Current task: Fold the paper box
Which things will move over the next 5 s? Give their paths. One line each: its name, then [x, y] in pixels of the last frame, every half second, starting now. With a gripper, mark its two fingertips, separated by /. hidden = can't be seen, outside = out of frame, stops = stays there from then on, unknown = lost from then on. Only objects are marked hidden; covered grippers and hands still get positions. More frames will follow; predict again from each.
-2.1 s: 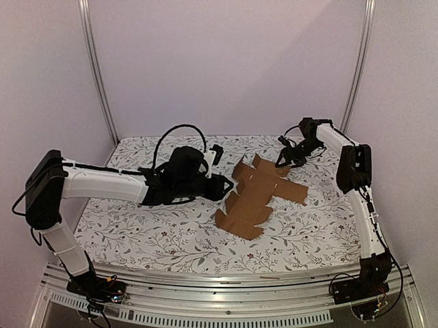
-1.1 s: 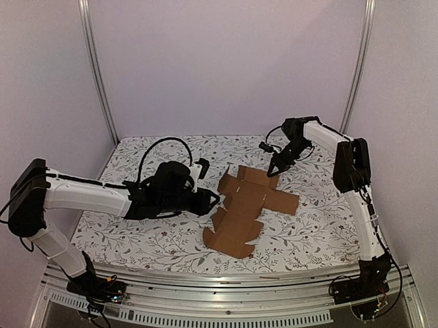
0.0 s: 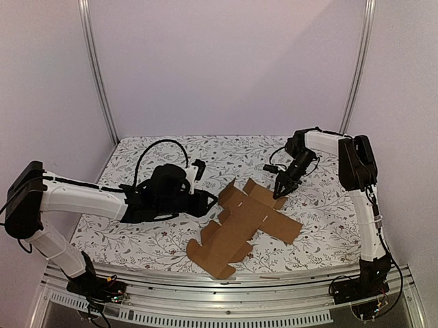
brown cardboard box blank: [241, 227] [241, 227] [241, 227] [241, 227] [242, 226] [255, 219] [260, 203] [255, 197] [248, 195] [244, 193] [247, 194]
robot's left gripper: [208, 198]/[217, 200] [208, 198]/[218, 201] [209, 199]/[218, 201] [208, 201]/[217, 204] [208, 203]/[217, 206] [204, 204]/[214, 207] [193, 193]/[203, 195] [196, 190]/[205, 191] [193, 183]/[202, 184] [205, 191]/[214, 193] [207, 189]/[216, 192]
robot's right gripper: [276, 197]/[278, 197] [271, 193]/[274, 193] [271, 194]/[273, 193] [272, 197]/[274, 196] [272, 196]/[272, 196] [278, 188]/[278, 188] [274, 169]/[274, 168] [257, 154]/[257, 154] [249, 169]/[249, 169] [245, 169]/[245, 169] [245, 171]/[245, 170]

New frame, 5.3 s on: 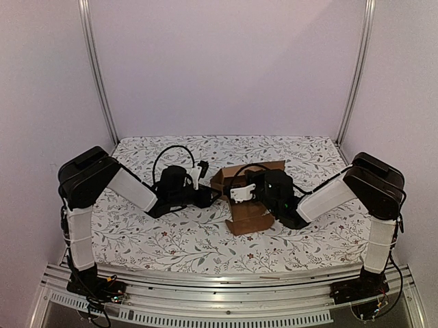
brown cardboard box blank: [250, 194] [253, 199] [257, 202] [253, 202] [253, 203] [256, 204] [259, 204] [263, 205] [265, 204] stops
robot's left gripper: [213, 191]/[221, 194] [218, 187]/[226, 192] [224, 186]/[232, 191] [212, 192]/[221, 197] [208, 188]/[216, 194] [222, 192]/[228, 199] [229, 193]/[235, 200] [232, 192]/[238, 198] [236, 191]/[242, 197] [237, 184]/[243, 188] [241, 184]/[247, 188]
robot's right gripper: [246, 172]/[246, 171] [249, 176]/[249, 176] [253, 178]/[253, 178] [252, 179]/[252, 179] [252, 180]/[252, 179] [252, 180]/[252, 180] [256, 182]/[256, 181] [259, 182]/[259, 182] [261, 183]/[261, 182] [263, 181]/[261, 173] [266, 188]/[266, 180]

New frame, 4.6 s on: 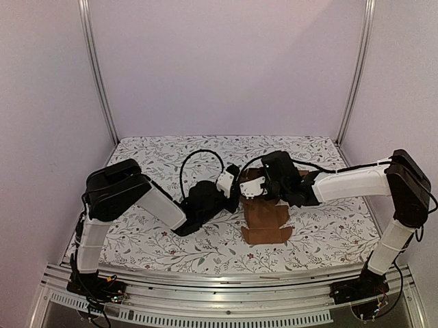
brown cardboard box blank: [268, 204] [267, 203] [266, 203] [266, 203] [258, 209] [257, 205] [255, 203] [255, 202] [254, 203] [252, 201] [250, 193]
robot's left gripper: [238, 183]/[244, 187] [238, 186]/[245, 191] [230, 153]/[243, 153] [230, 174]/[241, 174] [227, 181]/[227, 181] [221, 171]/[221, 171] [222, 170]/[222, 170] [222, 170]/[222, 170] [220, 171]/[220, 171] [220, 169]/[220, 169] [199, 162]/[209, 167]
robot's right gripper: [262, 180]/[261, 171] [268, 188]/[267, 180] [280, 166]/[284, 158] [284, 178]/[290, 171] [285, 177]/[291, 167] [272, 162]/[279, 151] [274, 177]/[277, 171] [273, 171]/[274, 168] [274, 168]/[275, 166] [275, 168]/[275, 167] [280, 162]/[280, 162]

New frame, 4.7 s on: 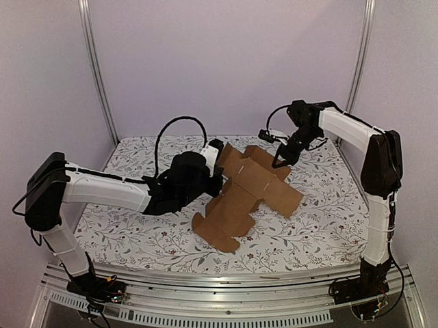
brown cardboard box blank: [246, 194] [254, 192] [252, 189] [252, 190] [254, 192] [257, 195] [261, 198] [260, 201] [257, 204] [253, 205] [252, 204]
robot's left gripper: [218, 168]/[223, 170] [176, 165]/[186, 167] [187, 185]/[197, 187] [208, 181]/[218, 185] [218, 186]/[226, 191] [225, 189]/[232, 195] [227, 190]/[233, 195] [234, 191]/[242, 198] [232, 190]/[241, 197] [230, 188]/[236, 191] [233, 184]/[237, 187]
robot's right gripper: [274, 166]/[274, 166] [271, 156]/[271, 156] [253, 159]/[252, 158] [251, 160]/[251, 159] [253, 168]/[253, 167] [255, 170]/[255, 170] [256, 170]/[256, 170] [256, 174]/[256, 173] [256, 176]/[256, 175] [255, 180]/[255, 178] [262, 187]/[260, 175]

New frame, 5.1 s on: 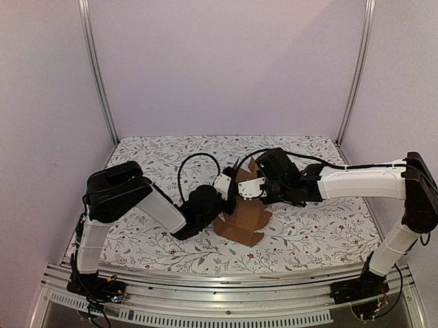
brown cardboard box blank: [252, 203] [255, 201] [255, 201] [253, 204] [260, 210] [262, 208] [261, 207] [264, 201] [264, 197] [258, 196] [255, 195]
robot's left gripper: [233, 185]/[237, 187] [225, 171]/[235, 175] [226, 163]/[238, 166] [232, 178]/[232, 178] [234, 179]/[234, 179] [235, 177]/[235, 177] [234, 176]/[234, 176] [233, 176]/[234, 176] [201, 172]/[211, 176] [200, 191]/[210, 195] [215, 185]/[224, 190]
robot's right gripper: [261, 189]/[260, 175] [279, 165]/[283, 153] [287, 172]/[294, 164] [290, 173]/[297, 165] [285, 173]/[292, 166] [286, 183]/[289, 180] [288, 179]/[290, 177] [290, 176]/[290, 176] [274, 162]/[274, 162] [256, 162]/[256, 161] [254, 166]/[254, 166]

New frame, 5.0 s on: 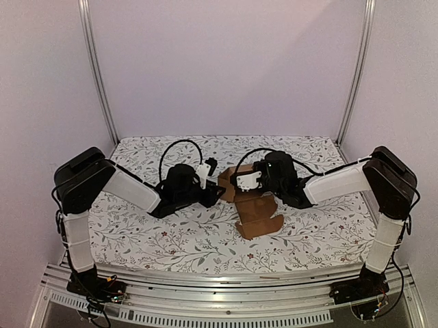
brown cardboard box blank: [255, 195] [262, 197] [266, 199] [269, 199] [272, 200] [275, 200] [277, 200] [275, 205] [265, 207] [264, 212] [262, 214]
robot's left gripper: [216, 185]/[225, 190] [228, 188]/[236, 194] [230, 189]/[238, 195] [235, 189]/[243, 195] [241, 188]/[249, 194] [244, 187]/[250, 191] [247, 188]/[253, 191] [252, 187]/[257, 191] [250, 184]/[255, 187] [251, 186]/[253, 188] [249, 189]/[251, 190]
robot's right gripper: [254, 167]/[254, 166] [257, 172]/[257, 171] [261, 175]/[260, 174] [263, 176]/[263, 175] [267, 176]/[267, 176] [270, 176]/[270, 176] [272, 177]/[272, 176] [273, 177]/[273, 176] [271, 183]/[271, 180] [270, 193]/[270, 182] [277, 191]/[279, 173]

